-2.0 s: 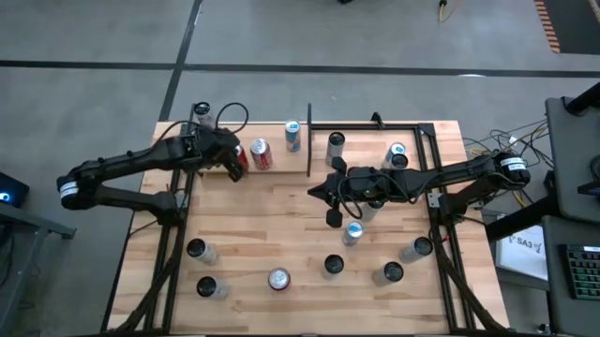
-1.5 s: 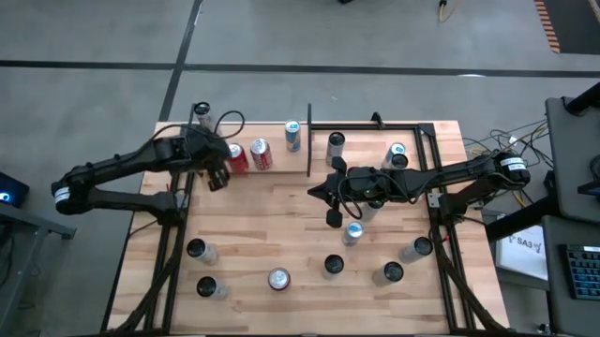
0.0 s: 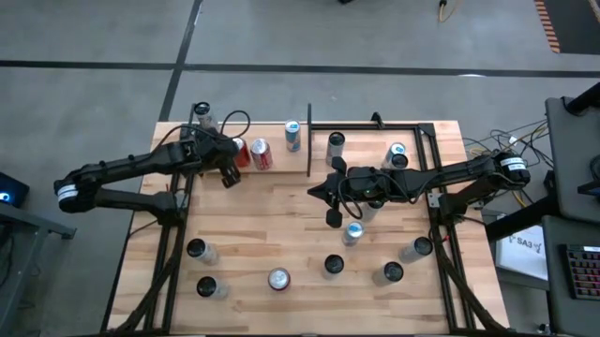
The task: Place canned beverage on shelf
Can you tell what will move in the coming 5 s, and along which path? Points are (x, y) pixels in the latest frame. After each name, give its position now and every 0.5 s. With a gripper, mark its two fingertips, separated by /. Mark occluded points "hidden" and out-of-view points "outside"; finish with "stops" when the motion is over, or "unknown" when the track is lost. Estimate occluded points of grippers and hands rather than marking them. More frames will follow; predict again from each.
red soda can: (240, 153) (240, 151) (239, 148) (241, 146) (243, 146) (243, 146) (243, 143) hidden hidden hidden (242, 139)
robot's left gripper: (235, 156)/(235, 156) (238, 154)/(238, 154) (235, 150)/(235, 150) (227, 143)/(227, 143) (229, 148)/(229, 148) (243, 150)/(243, 150) (247, 148)/(247, 148) (248, 148)/(248, 148) (246, 147)/(246, 147) (260, 166)/(260, 166) (263, 185)/(263, 185)

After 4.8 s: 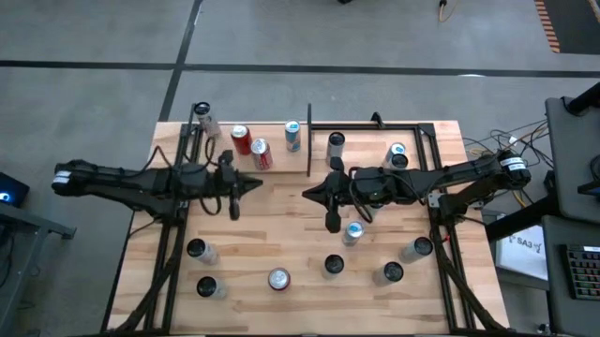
silver and blue can: (352, 234) (352, 234) (352, 234) (352, 234) (352, 234) (352, 234) (352, 234) (350, 233) (335, 203) (317, 188) (299, 178)
robot's left gripper: (263, 182)/(263, 182) (262, 181)/(262, 181) (259, 178)/(259, 178) (259, 180)/(259, 180) (259, 180)/(259, 180) (259, 180)/(259, 180) (259, 180)/(259, 180) (259, 180)/(259, 180) (259, 180)/(259, 180) (273, 189)/(274, 191) (281, 165)/(288, 181)
robot's right gripper: (302, 194)/(302, 194) (299, 197)/(299, 196) (328, 204)/(328, 204) (344, 218)/(344, 218) (348, 225)/(356, 215) (347, 231)/(361, 216) (348, 238)/(363, 224) (346, 238)/(358, 227) (328, 212)/(339, 202) (301, 180)/(309, 169) (298, 179)/(306, 167)

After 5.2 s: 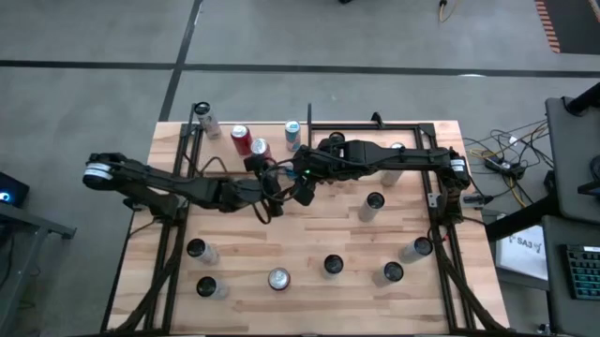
silver and blue can: (292, 174) (292, 175) (291, 174) (275, 191) (260, 195) (262, 195) (262, 192) (264, 193) (266, 182) (274, 166) (285, 154)
robot's left gripper: (285, 167)/(292, 186) (290, 166)/(297, 182) (288, 168)/(294, 180) (275, 184)/(279, 199) (270, 187)/(274, 202) (272, 187)/(275, 202) (272, 183)/(276, 198) (275, 184)/(279, 200) (269, 170)/(278, 191) (257, 158)/(267, 181) (226, 141)/(239, 165)
robot's right gripper: (297, 178)/(304, 166) (294, 181)/(302, 169) (290, 181)/(300, 162) (285, 191)/(288, 166) (265, 202)/(269, 177) (258, 206)/(261, 180) (259, 207)/(261, 181) (259, 203)/(261, 181) (260, 189)/(263, 172) (266, 155)/(271, 140) (278, 150)/(286, 140)

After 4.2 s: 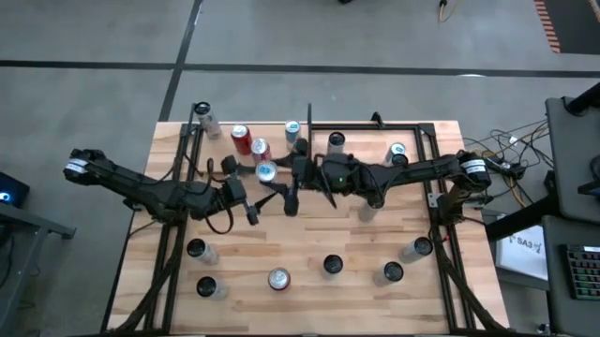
silver and blue can: (267, 174) (278, 161) (285, 156) (285, 163) (284, 169) (283, 175) (280, 180) stops
robot's left gripper: (267, 167)/(277, 190) (242, 147)/(254, 171) (226, 147)/(238, 170) (229, 150)/(240, 174) (251, 167)/(259, 189) (271, 174)/(280, 196) (285, 173)/(296, 192) (284, 175)/(291, 187) (282, 174)/(289, 186) stops
robot's right gripper: (261, 176)/(265, 160) (270, 145)/(276, 132) (281, 147)/(290, 139) (283, 153)/(293, 143) (279, 166)/(289, 155) (273, 178)/(280, 164) (271, 183)/(278, 169) (271, 184)/(278, 168) (269, 189)/(279, 167) (276, 192)/(283, 171) (277, 187)/(282, 172)

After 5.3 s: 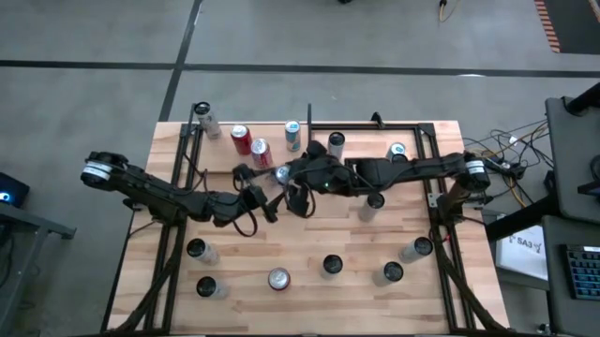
silver and blue can: (279, 178) (287, 156) stops
robot's left gripper: (275, 169)/(288, 190) (257, 155)/(271, 176) (231, 141)/(247, 164) (222, 136)/(240, 157) stops
robot's right gripper: (280, 178)/(286, 163) (285, 156)/(291, 142) (283, 155)/(289, 143) (285, 153)/(291, 141) (282, 153)/(288, 141) (283, 154)/(289, 140) (281, 153)/(290, 137) (279, 143)/(286, 132) (285, 145)/(286, 145) (291, 144)/(291, 144) (290, 139)/(290, 139)

